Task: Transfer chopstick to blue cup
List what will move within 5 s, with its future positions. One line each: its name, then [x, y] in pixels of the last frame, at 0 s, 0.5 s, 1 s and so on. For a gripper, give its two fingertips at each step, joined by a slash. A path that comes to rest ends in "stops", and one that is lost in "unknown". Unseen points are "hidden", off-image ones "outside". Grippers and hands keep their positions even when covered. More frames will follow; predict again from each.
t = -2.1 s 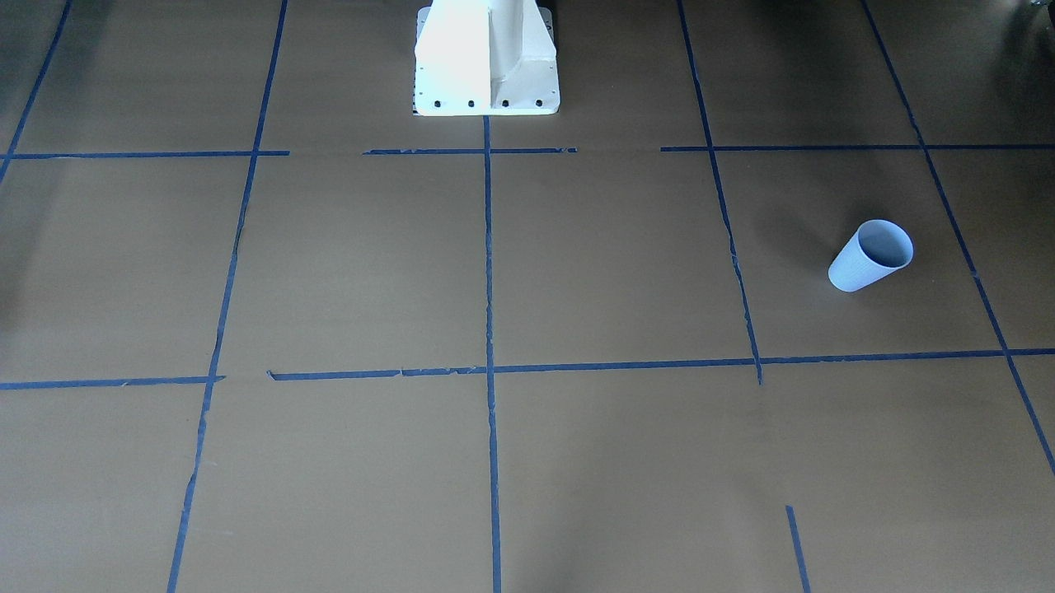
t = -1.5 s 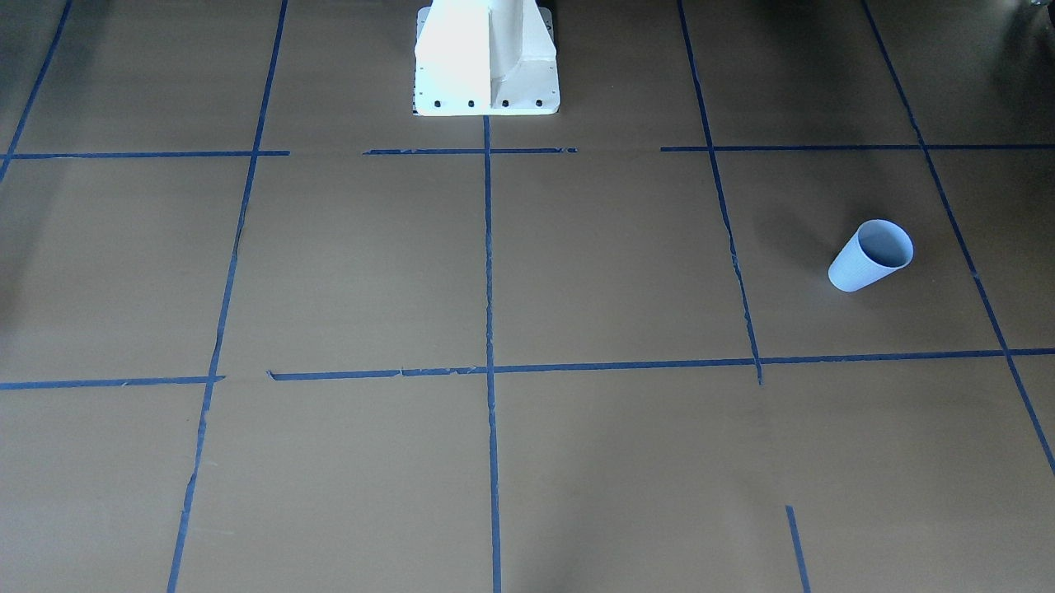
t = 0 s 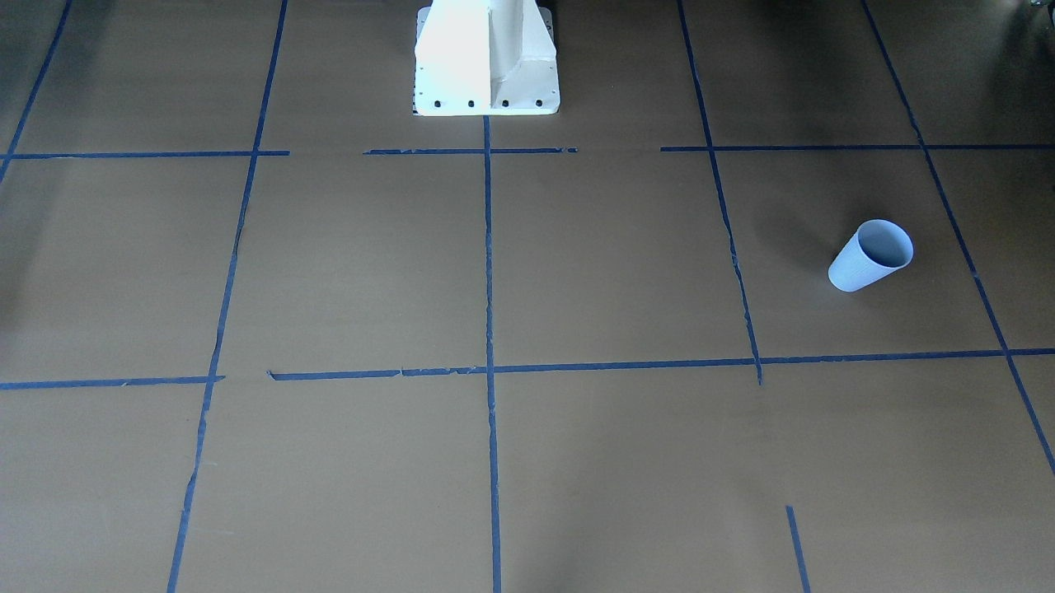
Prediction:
light blue cup: [870, 255] [870, 255] [870, 255] [870, 255] [870, 255] [870, 255] [865, 249] [859, 240] [823, 235] [706, 240] [590, 245]
robot's left gripper: outside/[1037, 195] [980, 206]/[931, 209] [947, 221]/[898, 223] [935, 237]/[885, 240] [929, 241]/[880, 244] [922, 242]/[873, 245] [915, 248]/[878, 251] [886, 244]/[883, 244] [855, 216]/[852, 216] [678, 203]/[675, 204] [556, 224]/[553, 224]

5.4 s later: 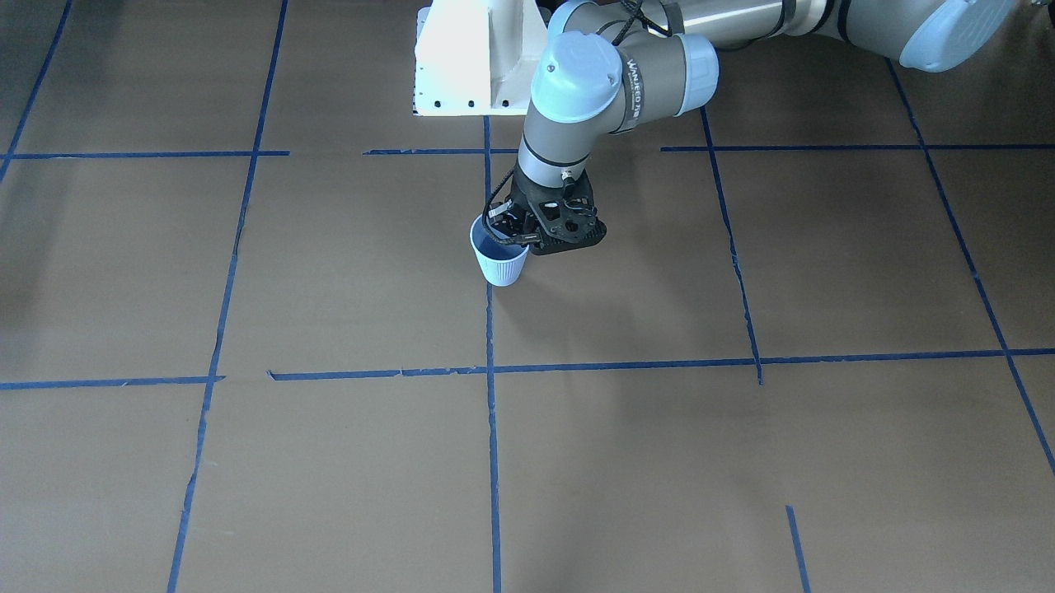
robot's left gripper: [529, 240]/[526, 241] [519, 244]/[516, 244] [521, 245]/[511, 246] [546, 234]/[496, 241] [622, 191]/[561, 201] [702, 167]/[641, 179] [728, 147]/[666, 159] stops

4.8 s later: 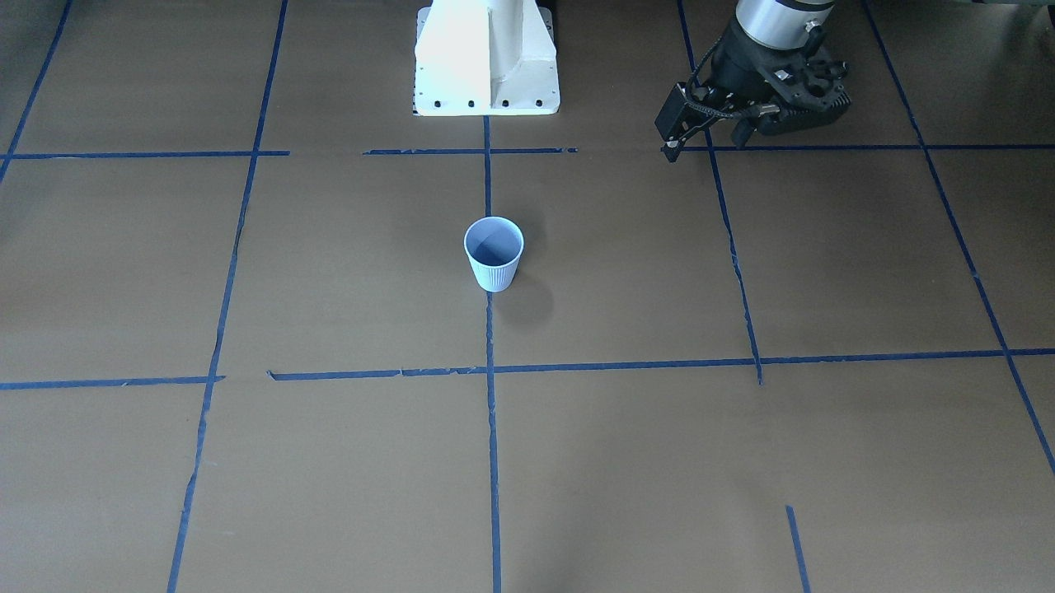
pink chopstick: hidden hidden hidden hidden hidden hidden hidden hidden hidden [433, 155] [492, 190]
robot's left gripper: [731, 145]/[670, 157] [731, 144]/[670, 157] [731, 144]/[670, 157] [730, 138]/[668, 150] [727, 126]/[665, 136] [740, 121]/[678, 130] [808, 137]/[742, 143] [942, 149]/[867, 150] [1052, 162]/[969, 159] outside/[1017, 168] outside/[1020, 170]
robot's right gripper: outside outside outside outside outside outside outside outside [229, 168]/[219, 169] [440, 166]/[432, 166] [502, 203]/[494, 203]

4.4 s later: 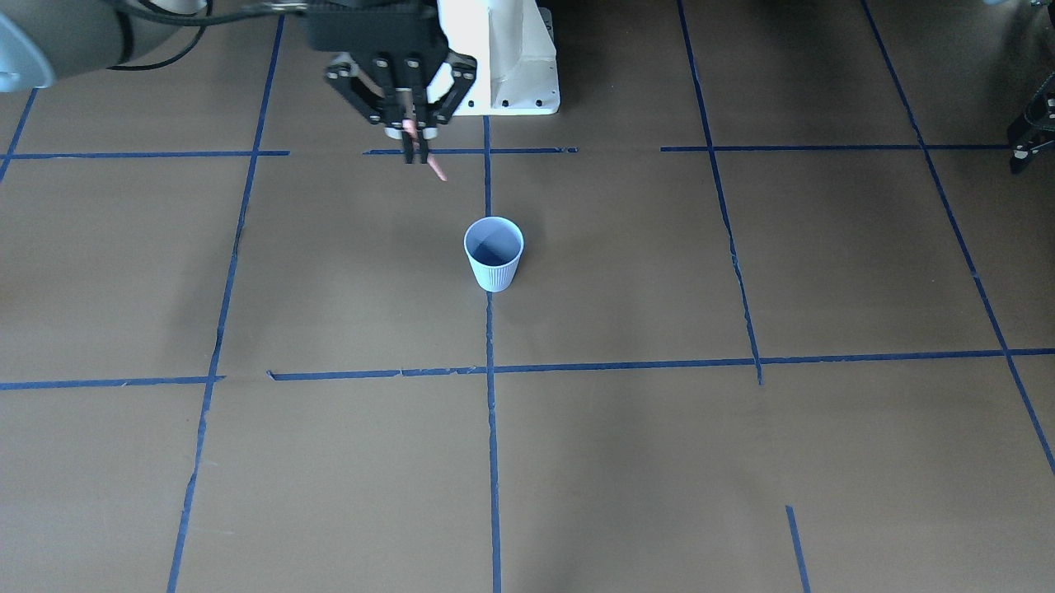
pink chopstick: [424, 150] [482, 185] [499, 205] [497, 220] [500, 236] [504, 253] [506, 262] stops
robot's left gripper: outside/[1016, 168] outside/[1020, 170] outside/[1020, 170] outside/[1020, 171] outside/[1020, 173] outside/[1017, 173] outside/[1025, 174] outside outside stops
robot's right gripper: [419, 162]/[411, 162] [499, 198]/[491, 198] [503, 214]/[495, 214] [495, 220]/[487, 220] [500, 218]/[482, 218] [525, 209]/[460, 210] [378, 211]/[296, 221] [130, 238]/[37, 257] outside outside outside

